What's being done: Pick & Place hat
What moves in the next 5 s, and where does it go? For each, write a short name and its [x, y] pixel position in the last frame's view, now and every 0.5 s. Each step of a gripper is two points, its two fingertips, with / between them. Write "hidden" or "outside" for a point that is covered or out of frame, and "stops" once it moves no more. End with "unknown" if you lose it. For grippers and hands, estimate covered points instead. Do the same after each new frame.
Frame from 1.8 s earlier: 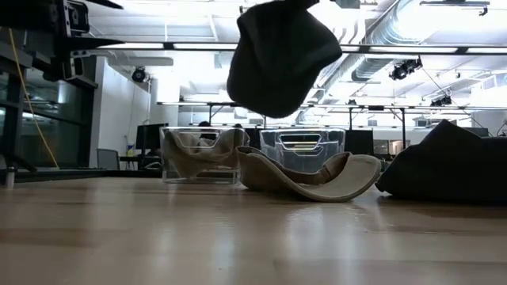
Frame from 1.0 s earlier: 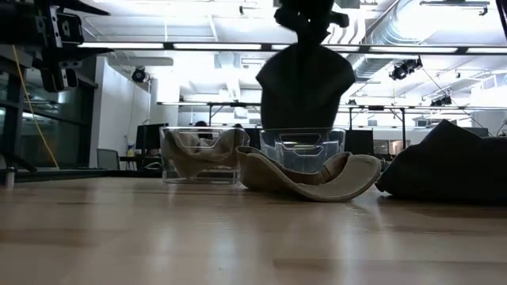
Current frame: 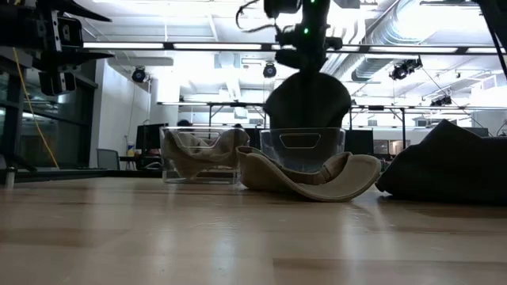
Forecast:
dark baseball cap: [307, 121] [304, 133] [304, 136] [304, 139] [305, 146] stops
robot's left gripper: [113, 53]/[111, 22] [113, 52]/[110, 22] [113, 54]/[110, 24] [111, 58]/[110, 28] [110, 58]/[109, 28] [110, 59]/[109, 28] [110, 59]/[109, 29] [110, 60]/[109, 30] [109, 63]/[108, 33] stops
robot's right gripper: [308, 88]/[308, 87] [302, 104]/[303, 104] [294, 115]/[295, 115] [292, 118]/[293, 118] [310, 146]/[310, 146] [298, 147]/[300, 146] [281, 122]/[290, 123] [260, 85]/[268, 89] [258, 74]/[261, 76] [276, 81]/[276, 81] [316, 120]/[317, 120]

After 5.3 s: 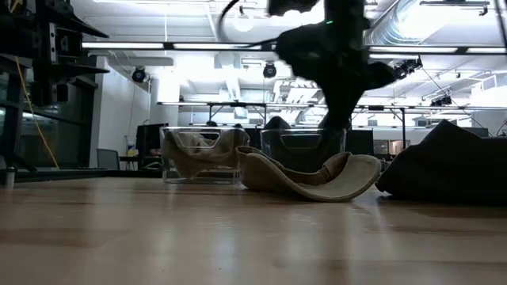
beige baseball cap: [307, 176] [307, 176] [307, 176] [307, 176] [308, 176] [308, 176] [308, 176] [309, 176] [313, 175] [306, 146] [290, 99]
robot's right gripper: [340, 129]/[340, 129] [383, 117]/[383, 117] [381, 148]/[381, 149] [357, 133]/[374, 148] [338, 131]/[363, 150] [319, 153]/[346, 171] [318, 171]/[344, 187] [329, 180]/[336, 184] [331, 176]/[333, 177] [329, 144]/[330, 145] [303, 84]/[304, 85]

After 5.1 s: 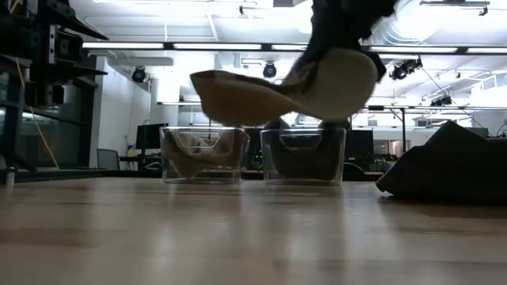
beige baseball cap: [287, 89] [284, 67] [271, 46] [248, 17] [245, 7] [242, 5] [245, 4] [250, 4] [251, 5] [255, 8] [259, 13]
robot's left gripper: [106, 70]/[108, 41] [108, 70]/[112, 41] [111, 68]/[117, 43] [119, 48]/[123, 32] [135, 35]/[135, 21] [161, 17]/[156, 5] outside outside outside outside [189, 8]/outside
robot's right gripper: [297, 71]/[298, 72] [290, 43]/[290, 43] [279, 21]/[279, 21] outside outside outside outside outside outside outside outside

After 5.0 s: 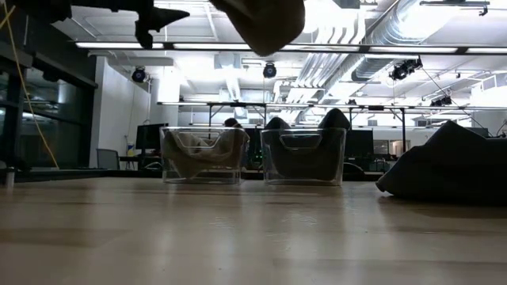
beige baseball cap: [259, 13] [255, 17] [248, 19] [241, 20] [234, 19] [232, 18] [234, 19] [234, 19] [232, 24] [226, 27] [219, 37]
robot's left gripper: [189, 8]/outside [189, 5]/outside [191, 1]/outside [194, 3]/outside [195, 3]/outside [204, 9]/outside outside outside outside outside [198, 5]/[198, 5]

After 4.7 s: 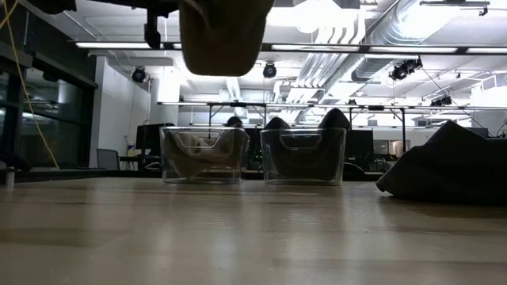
beige baseball cap: [223, 28] [215, 43] [209, 63] [212, 87] [219, 106] [218, 118] [215, 122] [212, 124] [211, 124] [208, 126] [206, 128]
robot's left gripper: outside [200, 14]/[200, 14] [196, 34]/[196, 34] [207, 61]/[207, 61] [209, 85]/[209, 85] [206, 100]/[206, 100] [202, 108]/[202, 108] [196, 104]/[201, 96] [184, 103]/[191, 93] [172, 97]/[178, 87] [172, 87]/[178, 77]

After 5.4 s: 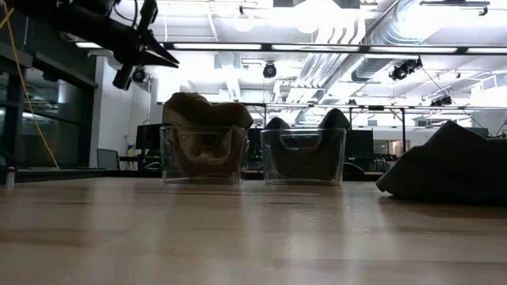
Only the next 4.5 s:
beige baseball cap: [206, 129] [206, 129] [206, 129] [206, 129] [204, 129] [203, 130] [203, 130] [203, 130] [203, 137] [204, 145]
robot's left gripper: [179, 63]/[179, 62] [178, 89]/[178, 89] [188, 118]/[188, 118] [187, 111]/[187, 111] [185, 102]/[185, 102] [178, 106]/[178, 106] [187, 106]/[187, 106] [177, 83]/[177, 83] [186, 112]/[186, 112] [188, 124]/[188, 124]

